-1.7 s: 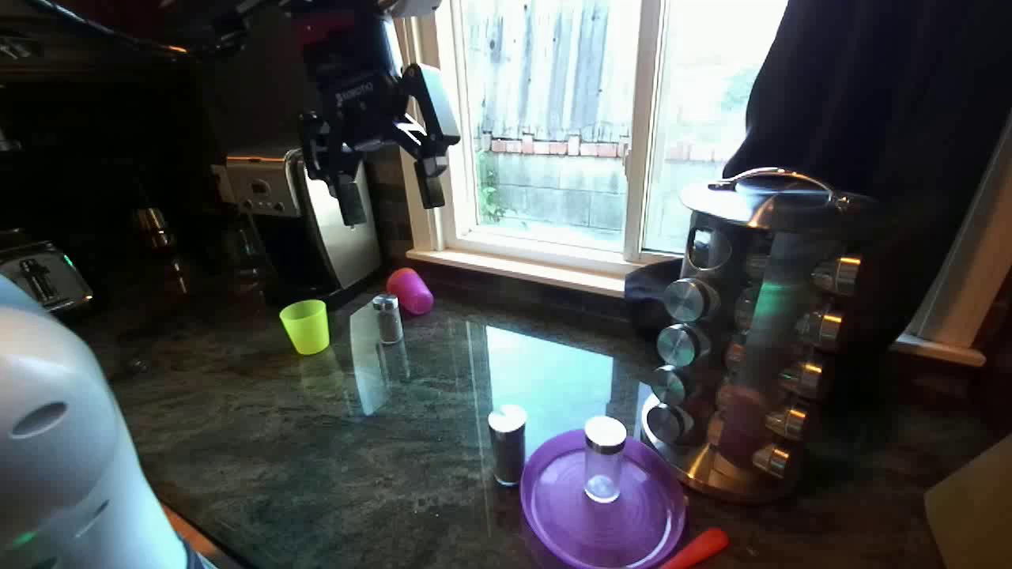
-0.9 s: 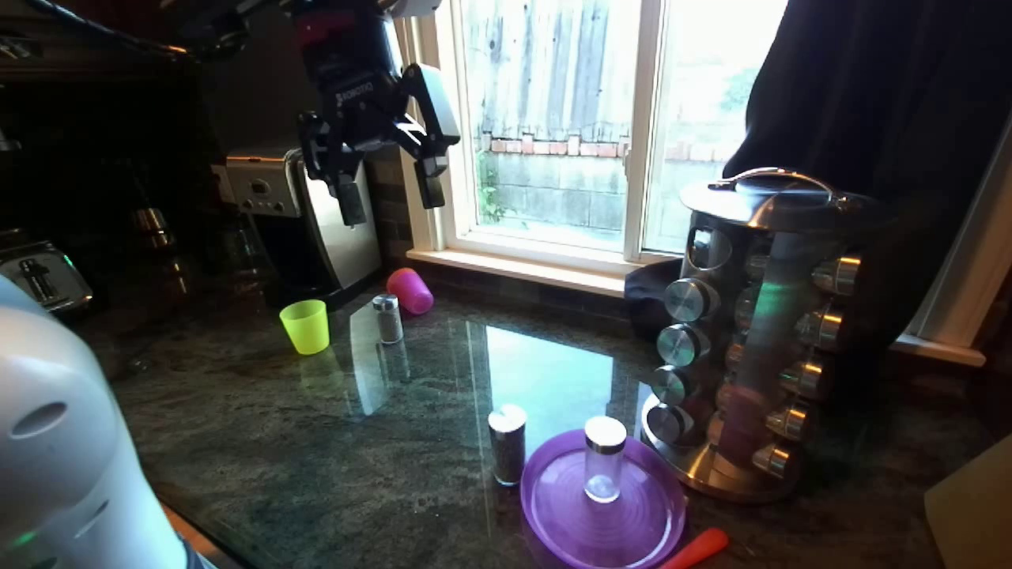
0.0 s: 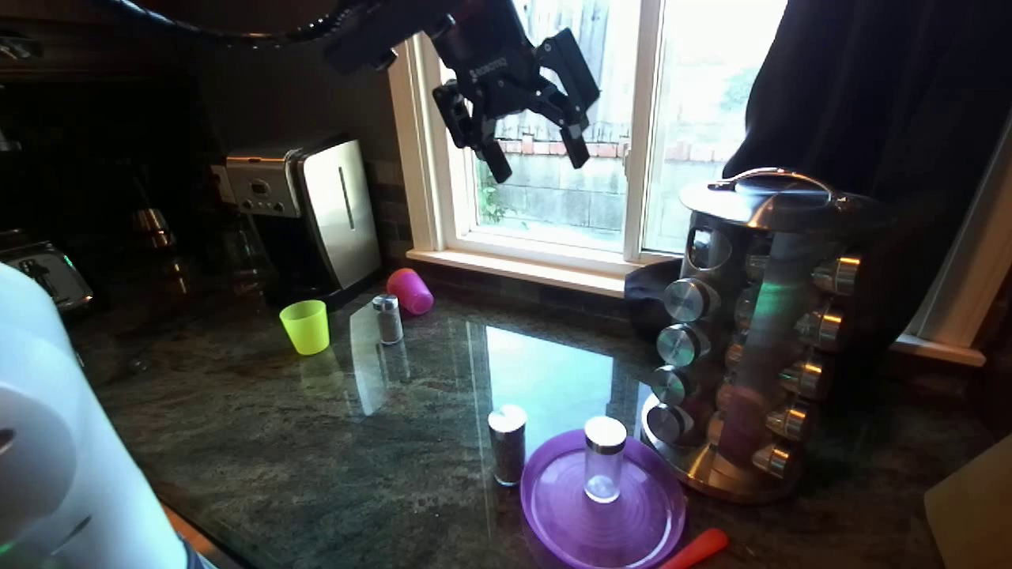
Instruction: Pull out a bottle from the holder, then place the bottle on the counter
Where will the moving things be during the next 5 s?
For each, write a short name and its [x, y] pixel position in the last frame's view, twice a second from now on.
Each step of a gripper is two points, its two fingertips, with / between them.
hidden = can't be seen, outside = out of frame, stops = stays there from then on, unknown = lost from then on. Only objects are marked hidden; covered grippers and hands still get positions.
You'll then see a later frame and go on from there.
gripper: [579, 165]/[508, 180] [642, 243]/[563, 245] [640, 263]/[562, 258] [676, 301]/[591, 284] [687, 301]/[601, 283] [680, 301]/[603, 278] [708, 303]/[632, 281] [723, 317]/[667, 300] [710, 322]/[671, 308] [710, 323]/[672, 310] [713, 334]/[671, 323]

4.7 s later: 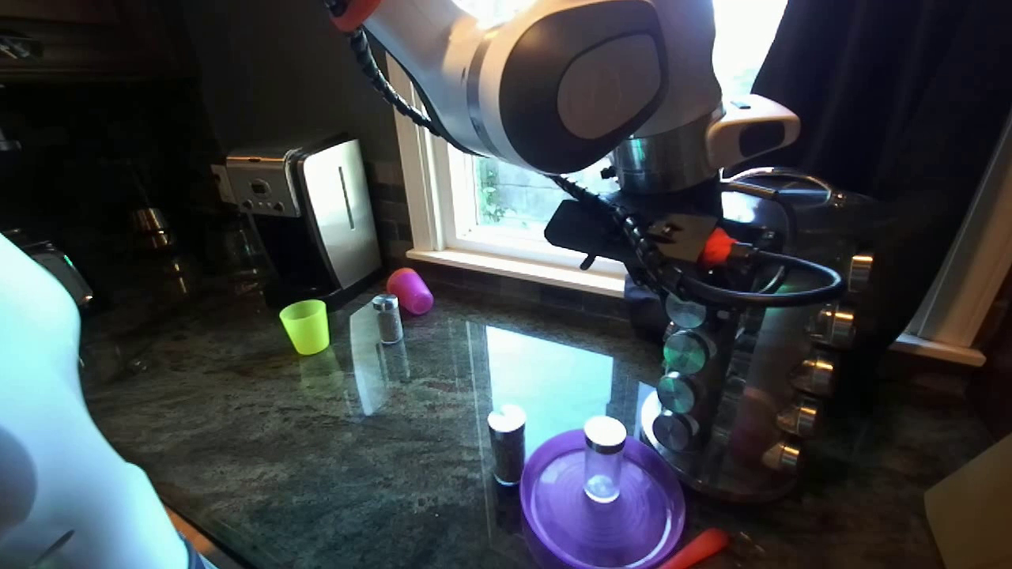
silver-lidded bottle of grey-brown spice: [702, 299] [695, 301] [688, 303] [683, 308] [679, 314] [676, 321] [637, 334] [591, 350] [545, 366] [515, 382] [475, 403]
gripper: [713, 328]/[672, 317] [708, 334]/[666, 323] [702, 335]/[660, 324] [701, 340]/[657, 329] [717, 352]/[670, 342] [708, 361]/[659, 349] [657, 370]/[611, 355] [632, 369]/[587, 351] [562, 384]/[520, 363] [520, 406]/[482, 381] [431, 432]/[396, 406]

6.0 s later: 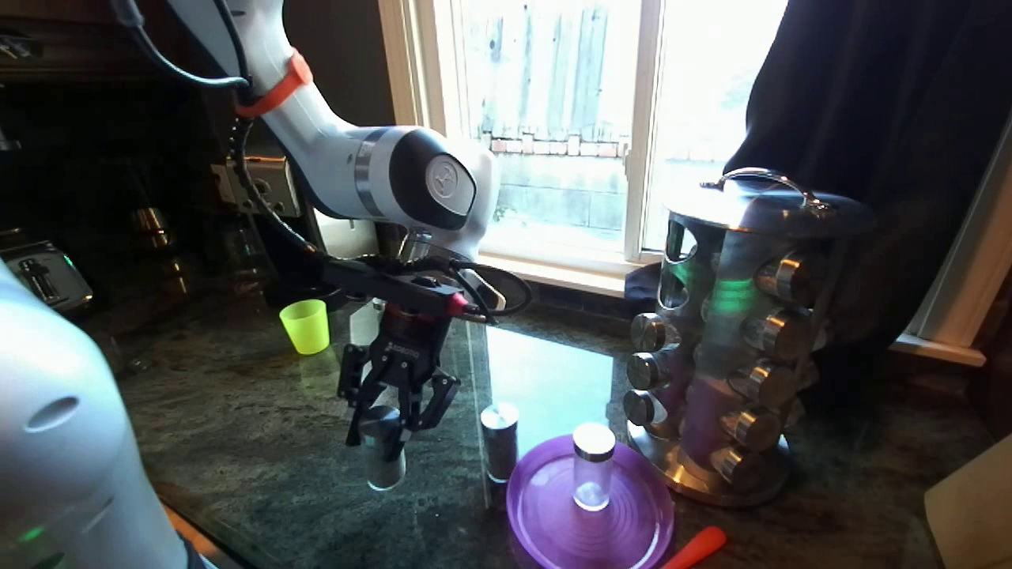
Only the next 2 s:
silver-lidded bottle of grey-brown spice: [383, 449] [406, 437] [421, 432] stops
gripper: [391, 461]/[356, 447] [416, 448]/[383, 438] [430, 441]/[399, 432] [440, 441]/[396, 429] [442, 408]/[384, 391]

